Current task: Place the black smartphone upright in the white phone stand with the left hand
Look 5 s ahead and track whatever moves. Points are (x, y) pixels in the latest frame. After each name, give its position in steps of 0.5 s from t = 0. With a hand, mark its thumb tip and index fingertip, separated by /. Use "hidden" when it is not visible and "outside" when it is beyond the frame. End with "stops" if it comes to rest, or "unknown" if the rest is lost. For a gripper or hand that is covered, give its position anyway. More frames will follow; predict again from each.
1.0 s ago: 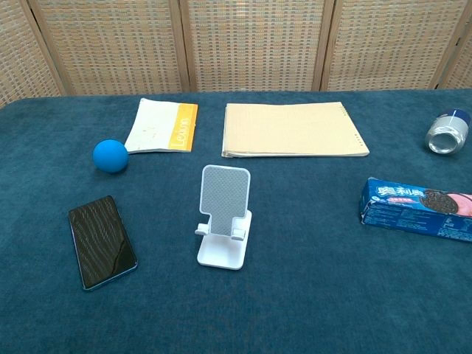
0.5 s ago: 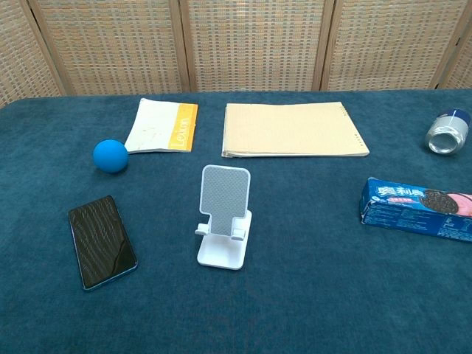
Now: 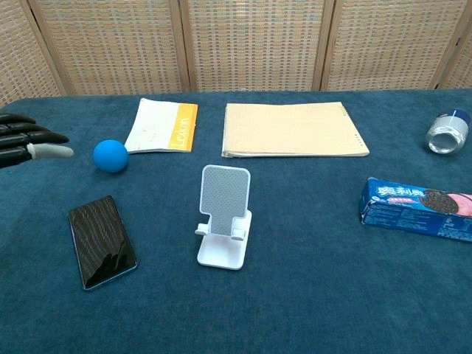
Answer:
black smartphone: (101, 241) (101, 241) (101, 241) (101, 241) (99, 239) (91, 192) (115, 94) (209, 122) (213, 134) (221, 155) (220, 166)
left robot hand: (0, 203)/(73, 153) (42, 245)/(125, 204) (58, 253)/(143, 221) (70, 258)/(153, 232) (73, 259)/(137, 237) (69, 220)/(127, 196) (94, 122)/(158, 102) (177, 159)/(244, 162) (184, 170)/(246, 176) (192, 188)/(251, 195) (192, 199)/(250, 207)

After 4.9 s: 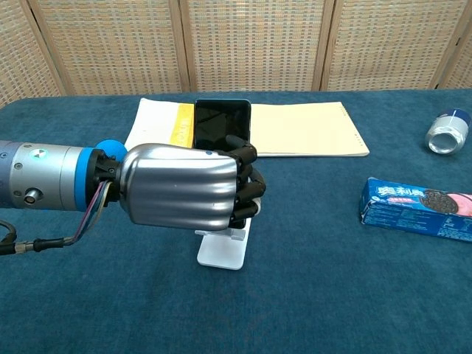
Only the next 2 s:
black smartphone: (221, 164) (218, 175) stops
left robot hand: (192, 197)/(251, 204) (190, 209)/(247, 218) (179, 206)/(282, 221) (154, 162)/(252, 146) (70, 97)/(111, 0)

